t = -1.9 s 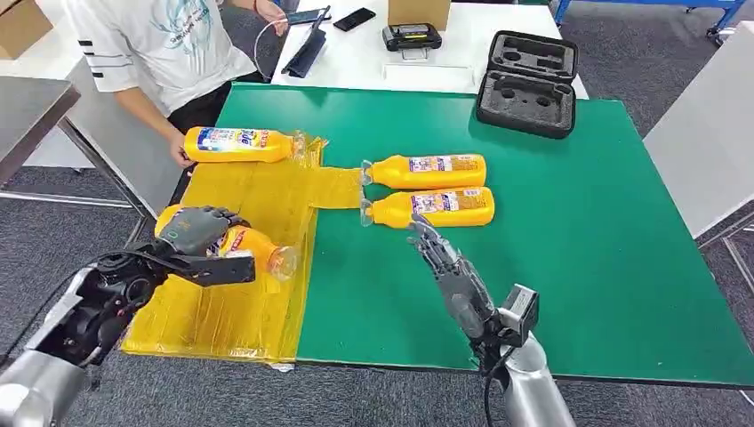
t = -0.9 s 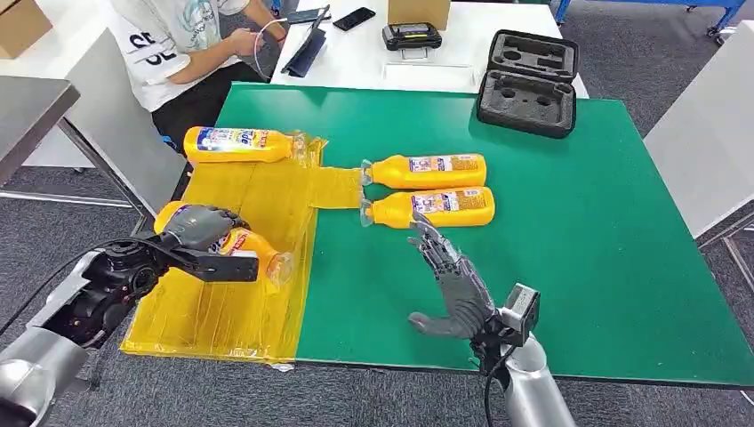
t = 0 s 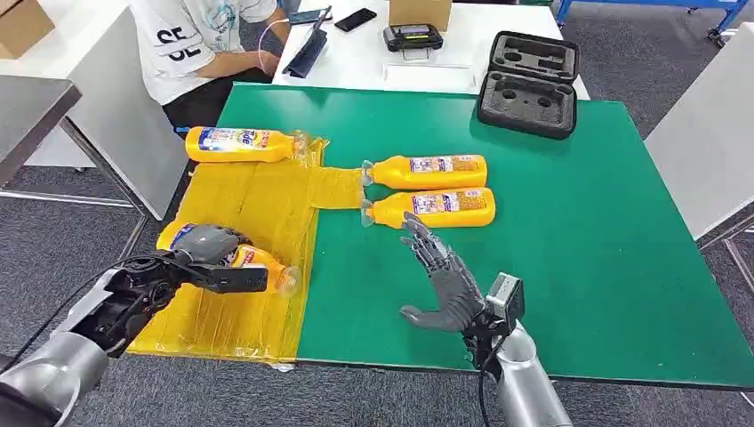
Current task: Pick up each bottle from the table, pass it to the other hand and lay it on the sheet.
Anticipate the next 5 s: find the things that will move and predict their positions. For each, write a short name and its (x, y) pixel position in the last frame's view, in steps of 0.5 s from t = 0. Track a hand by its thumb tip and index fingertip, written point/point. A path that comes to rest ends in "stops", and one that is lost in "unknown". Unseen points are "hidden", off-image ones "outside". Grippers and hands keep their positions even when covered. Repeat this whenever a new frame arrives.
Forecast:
orange detergent bottle: (225, 258) (225, 257) (226, 256) (226, 256) (226, 257) (225, 256) (229, 211) (226, 196) (223, 181) (222, 175) (222, 175)
orange detergent bottle: (430, 208) (430, 208) (430, 208) (430, 208) (430, 208) (430, 208) (430, 208) (428, 239) (426, 271) (427, 290) (431, 302)
orange detergent bottle: (426, 172) (426, 172) (426, 172) (426, 172) (426, 172) (426, 172) (426, 172) (427, 187) (428, 202) (430, 218) (431, 235)
left robot hand: (222, 284)/(253, 243) (222, 283)/(253, 241) (224, 284)/(262, 232) (237, 288)/(263, 234) (239, 267)/(264, 221) (236, 250)/(260, 203) (272, 236)/(289, 179) (296, 255)/(288, 191) (319, 273)/(287, 203) (328, 282)/(286, 211) (327, 284)/(284, 216)
right robot hand: (401, 310)/(403, 219) (401, 308)/(402, 221) (399, 318)/(403, 231) (402, 317)/(405, 231) (405, 323)/(408, 238) (404, 324)/(406, 239) (409, 311)/(425, 235) (421, 281)/(443, 210) (433, 251)/(460, 186) (438, 238)/(461, 175) (438, 235)/(452, 174)
human hand on the left: (271, 55)/(279, 64) (217, 26)/(222, 33) (152, 166)/(138, 182) (155, 143)/(144, 158) (148, 156)/(132, 175) (184, 212)/(163, 242) (199, 183)/(188, 206) (281, 221)/(266, 246) (362, 259)/(344, 285) (360, 229)/(350, 250) (304, 153)/(310, 167)
human hand on the right: (280, 35)/(287, 38) (280, 33)/(289, 35) (282, 35)/(289, 34) (280, 33)/(289, 30) (279, 39)/(286, 35) (278, 42)/(285, 39) (277, 45)/(284, 41) (345, 108)/(342, 112) (413, 171)/(400, 182) (395, 164)/(388, 179) (319, 110)/(331, 128)

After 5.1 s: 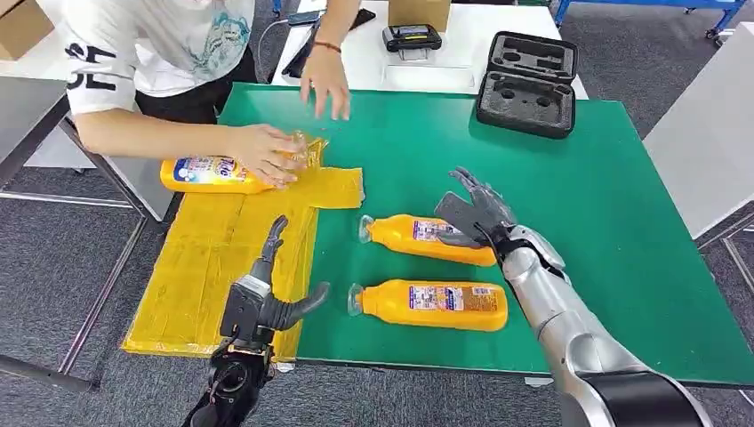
left robot hand: (326, 284)/(284, 217) (325, 289)/(281, 222) (310, 297)/(261, 235) (296, 302)/(242, 243) (294, 306)/(241, 247) (298, 306)/(247, 246) (302, 306)/(250, 247) (309, 303)/(259, 242) (310, 304)/(261, 245) (309, 305)/(260, 247) (306, 304)/(256, 248)
right robot hand: (438, 235)/(450, 173) (426, 234)/(438, 168) (403, 255)/(413, 182) (412, 294)/(428, 219) (428, 322)/(438, 250) (436, 339)/(447, 267) (443, 342)/(450, 270) (439, 341)/(446, 271) (438, 339)/(445, 271) stops
human hand on the left: (292, 138)/(302, 150) (395, 216)/(384, 243) (380, 213)/(376, 235) (306, 93)/(320, 106) (238, 21)/(255, 33) (252, 50)/(257, 62) (271, 63)/(277, 71) (274, 59)/(278, 68) (273, 59)/(277, 68) (276, 54)/(279, 63) (271, 67)/(275, 76)
human hand on the right: (304, 99)/(319, 118) outside outside outside (245, 17)/(256, 24) (250, 33)/(259, 29) (277, 36)/(284, 35) (278, 39)/(285, 38) (277, 38)/(284, 38) (276, 36)/(284, 37) (280, 32)/(287, 30)

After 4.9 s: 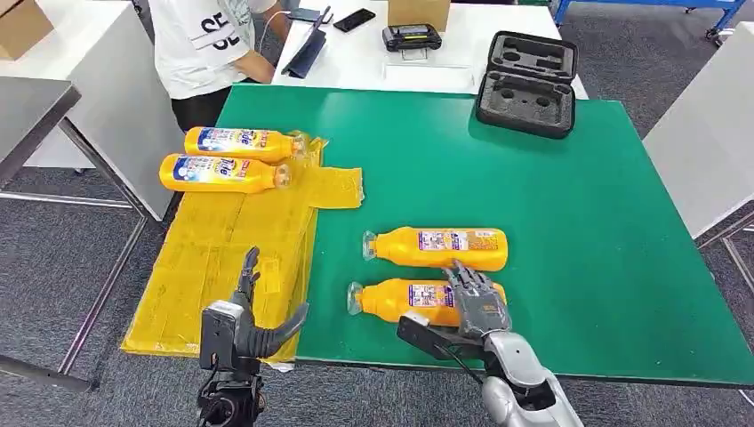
orange detergent bottle: (431, 302) (428, 297) (416, 297) (406, 281) (399, 261) (373, 264) (349, 268) (345, 264) (349, 256) (340, 260) (337, 266)
left robot hand: (306, 304)/(256, 248) (306, 304)/(257, 249) (307, 300)/(258, 245) (302, 299)/(254, 246) (293, 299)/(256, 249) (291, 306)/(284, 253) (294, 297)/(290, 256) (312, 294)/(286, 250) (326, 302)/(288, 244) (338, 303)/(297, 248) (349, 304)/(310, 249)
right robot hand: (438, 336)/(443, 268) (438, 331)/(443, 277) (430, 330)/(431, 276) (421, 316)/(423, 263) (411, 298)/(420, 244) (386, 299)/(393, 244) (362, 305)/(370, 248) (356, 303)/(365, 247) (360, 297)/(368, 240) (351, 305)/(358, 244) (344, 315)/(356, 254)
human hand on the right: (280, 32)/(287, 30) (280, 33)/(287, 31) (278, 40)/(285, 37) (280, 35)/(287, 32) (280, 35)/(288, 31) (280, 33)/(288, 28) (280, 34)/(288, 30) (280, 39)/(287, 35) (279, 41)/(286, 38) (276, 47)/(284, 43) outside

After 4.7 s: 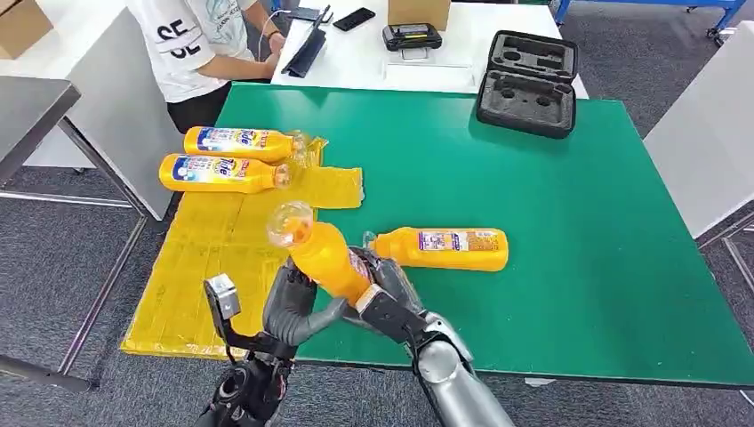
orange detergent bottle: (333, 264) (339, 268) (344, 271) (349, 274) (345, 277) (346, 278) (342, 275) (300, 259) (259, 243) (212, 236) (198, 247)
left robot hand: (344, 302)/(302, 251) (352, 305)/(316, 247) (360, 308)/(330, 243) (367, 304)/(350, 236) (365, 302)/(353, 242) (362, 308)/(353, 250) (356, 308)/(349, 250) (320, 286)/(304, 232) (285, 264)/(258, 215) (237, 258)/(232, 207) (210, 275)/(237, 226)
right robot hand: (344, 311)/(352, 249) (344, 318)/(359, 257) (345, 324)/(366, 265) (346, 329)/(372, 271) (346, 329)/(368, 269) (346, 331)/(368, 270) (354, 329)/(377, 267) (387, 309)/(401, 243) (420, 289)/(425, 218) (454, 281)/(475, 204) (446, 280)/(498, 202)
human hand on the left: (275, 57)/(279, 66) outside outside outside outside outside outside outside outside (290, 27)/(298, 13) (293, 21)/(301, 8)
human hand on the right: (275, 51)/(283, 46) outside outside outside outside outside outside outside outside (303, 5)/(317, 7) (300, 4)/(314, 4)

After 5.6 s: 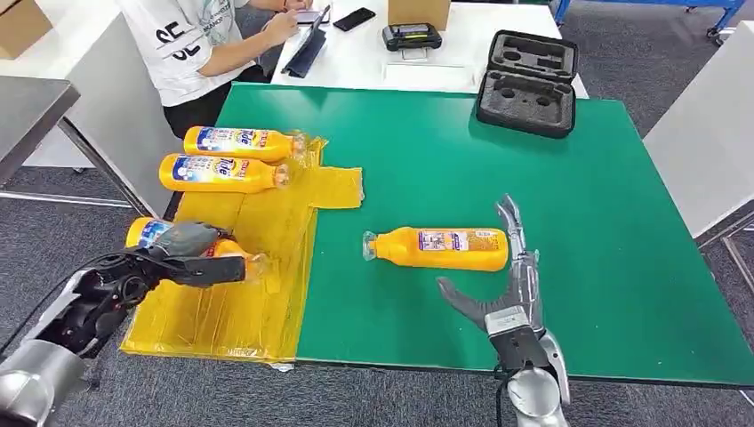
orange detergent bottle: (194, 249) (190, 247) (194, 249) (198, 251) (197, 254) (194, 259) (192, 262) (190, 262) (188, 262) (187, 263) (190, 256)
left robot hand: (205, 280)/(234, 234) (207, 279)/(232, 231) (213, 280)/(235, 232) (219, 281)/(240, 234) (215, 285)/(242, 236) (210, 292)/(244, 238) (223, 291)/(246, 237) (246, 276)/(263, 218) (269, 261)/(281, 200) (295, 254)/(293, 188) (329, 274)/(285, 199)
right robot hand: (438, 278)/(498, 204) (437, 279)/(493, 206) (432, 277)/(485, 204) (425, 273)/(475, 201) (418, 273)/(464, 200) (415, 274)/(459, 201) (415, 275)/(460, 201) (419, 280)/(464, 206) (423, 285)/(467, 212) (436, 284)/(476, 213) (478, 263)/(500, 198)
human hand on the left: (291, 21)/(298, 12) (291, 22)/(298, 13) (293, 22)/(300, 13) (298, 23)/(306, 13) (306, 24)/(316, 14) (305, 23)/(314, 15) (293, 28)/(300, 22) (244, 57)/(245, 59) (196, 86)/(190, 97) (158, 133)/(146, 153) (163, 222)/(147, 247)
human hand on the right: (295, 8)/(307, 7) (296, 8)/(308, 7) (298, 9)/(311, 8) (302, 9)/(315, 10) (305, 9)/(319, 10) (301, 8)/(315, 10) (305, 8)/(323, 10) (302, 9)/(319, 9) (298, 10)/(315, 7) stops

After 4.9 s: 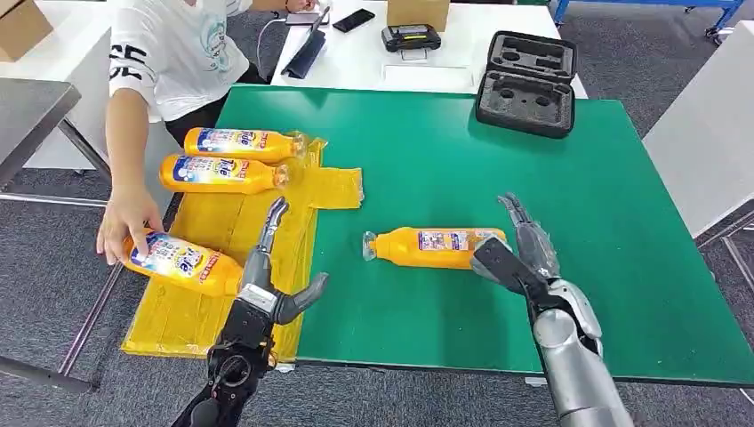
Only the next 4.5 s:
orange detergent bottle: (188, 265) (197, 219) (202, 209) stops
orange detergent bottle: (438, 248) (439, 243) (438, 244) (438, 244) (438, 250) (432, 240) (425, 227) (417, 213) (428, 204) (400, 217)
left robot hand: (326, 275)/(285, 199) (339, 271)/(286, 198) (340, 270)/(287, 199) (339, 270)/(286, 199) (340, 272)/(290, 201) (333, 273)/(281, 205) (323, 273)/(268, 209) (313, 274)/(256, 213) (300, 271)/(242, 211) (321, 283)/(279, 215)
right robot hand: (475, 264)/(500, 197) (491, 257)/(504, 201) (467, 263)/(474, 207) (459, 262)/(462, 205) (460, 272)/(455, 216) (452, 269)/(451, 215) (440, 263)/(448, 210) (429, 256)/(445, 205) (432, 250)/(457, 198) (404, 264)/(431, 211)
human hand on the left: (161, 230)/(145, 255) (171, 190)/(157, 217) (165, 179)/(160, 207) (201, 71)/(208, 85) (264, 14)/(275, 21) (287, 9)/(297, 13) (298, 12)/(308, 12) (310, 15)/(319, 12) stops

